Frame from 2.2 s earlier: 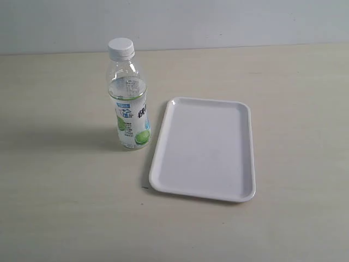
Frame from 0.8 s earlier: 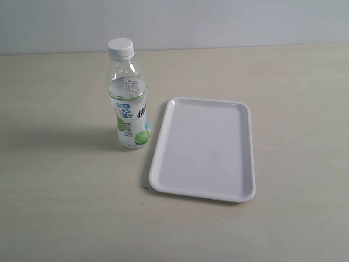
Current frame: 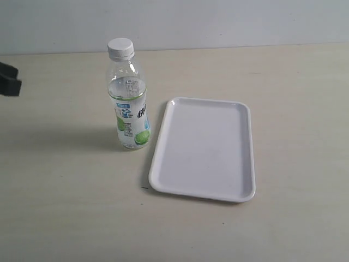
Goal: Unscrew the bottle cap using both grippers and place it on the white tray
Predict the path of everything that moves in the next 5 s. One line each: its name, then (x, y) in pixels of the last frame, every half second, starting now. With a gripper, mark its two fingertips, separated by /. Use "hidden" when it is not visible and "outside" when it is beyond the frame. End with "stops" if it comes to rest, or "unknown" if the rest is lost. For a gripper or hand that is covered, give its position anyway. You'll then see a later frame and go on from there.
robot's left gripper: (14, 73)/(14, 73) (59, 78)/(59, 78) (83, 121)/(84, 122) (82, 126)/(82, 126) (86, 121)/(86, 121) (86, 124)/(86, 125) (56, 137)/(56, 137) (48, 142)/(48, 142) (27, 93)/(28, 93) outside outside

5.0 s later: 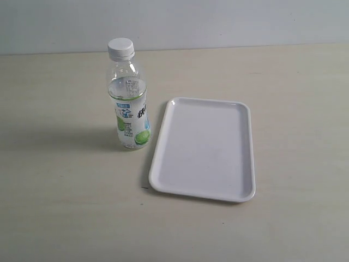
robot's left gripper: outside (36, 70)/(36, 71) (81, 131)/(81, 131) (102, 130)/(113, 152) (111, 116)/(127, 141) (110, 109)/(129, 131) (130, 112)/(148, 135) (132, 111)/(151, 133) (132, 108)/(151, 128) (135, 102)/(154, 122) (139, 106)/(153, 122)

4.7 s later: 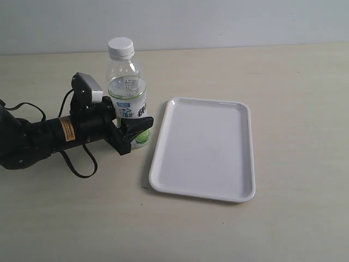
clear plastic bottle with lime label: (129, 99) (133, 100) (119, 93) (119, 96) (118, 100) (117, 103) (117, 104) (117, 105) (117, 107) (117, 110) (117, 111)
white bottle cap: (121, 47) (125, 48) (120, 33) (120, 36) (120, 40) (121, 43) (122, 45) (123, 47) (125, 53) (128, 60) (130, 63)
robot's left gripper: (138, 105)/(153, 121) (143, 106)/(155, 124) (130, 103)/(140, 124) (128, 113)/(135, 134) (127, 113)/(135, 134) (127, 114)/(135, 134) (127, 114)/(135, 134) (126, 115)/(134, 135) (123, 117)/(131, 140) stops
robot's right gripper: outside outside outside outside outside outside outside outside (152, 31)/(183, 38) (128, 54)/(161, 57) (111, 59)/(144, 57)

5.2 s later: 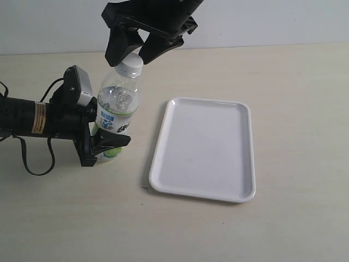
robot's right gripper: (111, 60)/(142, 58) (115, 62)/(138, 60) (120, 68)/(133, 56) (129, 75)/(132, 55) (106, 54)/(121, 30) (108, 0)/(151, 11) (106, 31)/(149, 44) (108, 59)/(147, 68) (112, 61)/(140, 67) (116, 68)/(135, 61) (127, 75)/(129, 56)

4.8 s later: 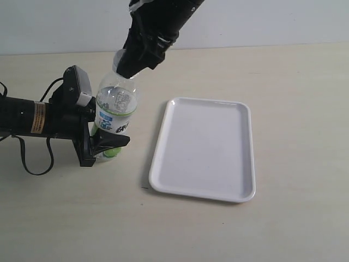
clear plastic bottle with lime label: (116, 110) (116, 110) (116, 110) (101, 94) (97, 88) (96, 82) (96, 81) (96, 81) (95, 80) (95, 79) (97, 86)
white bottle cap: (127, 61) (128, 60) (128, 40) (195, 25) (197, 80) (206, 127) (204, 132) (202, 137) (201, 140) stops
robot's left gripper: (122, 118)/(128, 142) (122, 118)/(128, 142) (122, 118)/(128, 141) (111, 105)/(119, 126) (111, 100)/(119, 120) (111, 95)/(120, 115) (111, 95)/(120, 114) (110, 94)/(120, 113) (110, 93)/(120, 112) (110, 92)/(120, 111) (114, 104)/(123, 122)
robot's right gripper: (124, 74)/(128, 56) (126, 75)/(128, 55) (123, 55)/(127, 34) (191, 22)/(208, 7) (184, 89)/(202, 80) (196, 124)/(216, 118) (194, 139)/(214, 134) (191, 142)/(214, 137) (188, 141)/(224, 135) (186, 115)/(226, 111) (186, 85)/(229, 81)

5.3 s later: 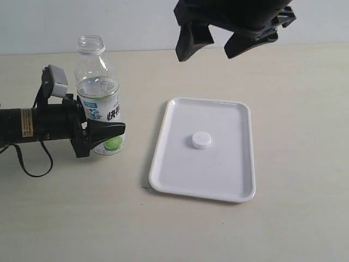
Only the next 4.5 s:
clear plastic bottle with lime label: (100, 98) (101, 105) (101, 105) (100, 104) (97, 104) (99, 110) (95, 107) stops
robot's left gripper: (116, 110)/(124, 128) (117, 116)/(125, 134) (116, 113)/(126, 131) (115, 108)/(127, 129) (100, 108)/(109, 128) (102, 121)/(108, 141) (93, 119)/(99, 137) (49, 115)/(57, 121) (39, 91)/(43, 72) (39, 91)/(40, 65)
robot's right gripper: (181, 53)/(226, 51) (185, 5)/(236, 6) (186, 3)/(237, 4) outside/(236, 1) outside outside outside outside outside outside

